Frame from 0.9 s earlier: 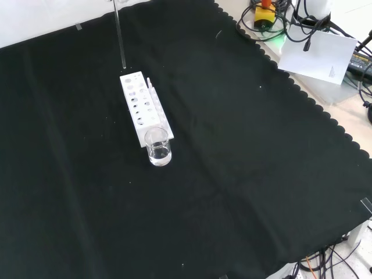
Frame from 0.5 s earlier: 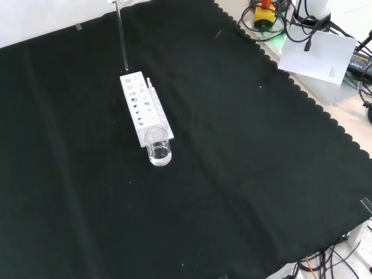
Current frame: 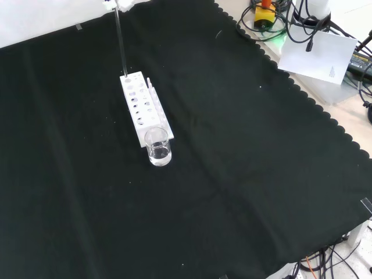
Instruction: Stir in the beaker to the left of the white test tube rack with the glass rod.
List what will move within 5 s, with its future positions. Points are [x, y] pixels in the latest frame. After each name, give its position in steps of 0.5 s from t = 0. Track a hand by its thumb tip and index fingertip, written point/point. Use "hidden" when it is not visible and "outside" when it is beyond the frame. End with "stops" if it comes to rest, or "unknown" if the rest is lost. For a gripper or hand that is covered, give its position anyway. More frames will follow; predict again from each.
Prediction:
clear glass rod: [119, 28] [124, 43] [143, 72] [153, 89] [153, 88] [152, 89] [147, 94] [148, 105] [154, 115] [159, 121] [154, 120]
white five-fingered robot hand: [119, 5]/[113, 8] [124, 18]/[118, 22] [143, 48]/[137, 52] [154, 66]/[149, 71] [154, 66]/[148, 71] [152, 67]/[146, 72] [147, 72]/[142, 77] [148, 82]/[143, 87] [153, 95]/[149, 100] [159, 103]/[155, 108] [153, 103]/[148, 109]

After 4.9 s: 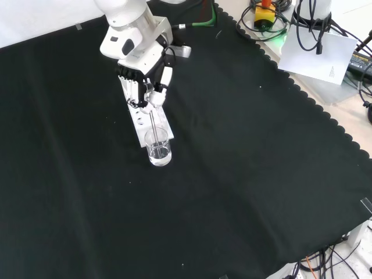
clear glass rod: [153, 121] [156, 117] [161, 116] [153, 118] [146, 119] [149, 117] [150, 117] [151, 117] [156, 118] [151, 120] [150, 116]
white five-fingered robot hand: [152, 105]/[148, 110] [156, 99]/[151, 104] [161, 96]/[156, 101] [152, 99]/[147, 105] [145, 102]/[141, 107] [149, 99]/[144, 105] [150, 99]/[145, 104] [151, 99]/[146, 104] [156, 99]/[151, 105] [151, 102]/[146, 107] [151, 98]/[146, 103]

